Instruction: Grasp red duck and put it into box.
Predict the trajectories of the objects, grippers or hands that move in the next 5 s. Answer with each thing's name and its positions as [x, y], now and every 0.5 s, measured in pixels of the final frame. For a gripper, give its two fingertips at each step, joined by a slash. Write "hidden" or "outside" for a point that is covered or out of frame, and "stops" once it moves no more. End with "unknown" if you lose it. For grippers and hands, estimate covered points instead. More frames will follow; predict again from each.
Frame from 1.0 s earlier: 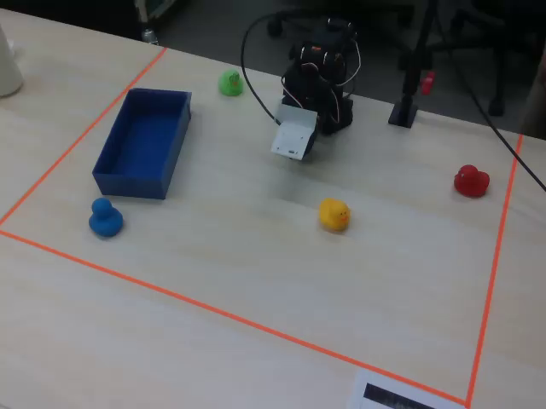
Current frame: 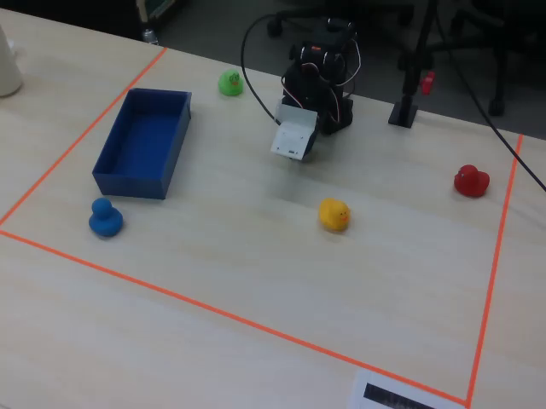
black robot gripper: [291, 158]/[300, 160] [291, 158]/[300, 160] [291, 158]/[300, 160] [296, 162]/[305, 163] [343, 151]/[352, 150] [412, 133]/[423, 129] [439, 151]/[453, 144] [466, 170]/[484, 158] [463, 175]/[484, 166] [458, 181]/[480, 174] [451, 181]/[472, 174]

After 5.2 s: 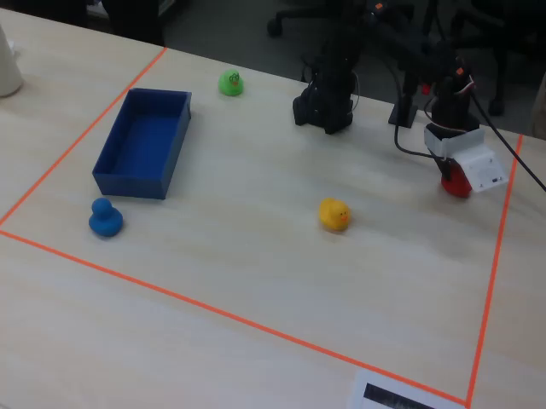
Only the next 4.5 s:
red duck: [457, 181] [320, 165] [223, 140] [152, 108] [151, 117] [152, 126] [161, 125] [158, 118] [144, 119] [142, 119]
black robot gripper: [449, 180]/[467, 173] [310, 159]/[331, 160] [217, 132]/[231, 137] [154, 100]/[157, 108] [155, 108]/[154, 119] [152, 114]/[148, 128] [147, 105]/[143, 121] [188, 107]/[190, 116] [287, 141]/[296, 142] [291, 157]/[300, 158]

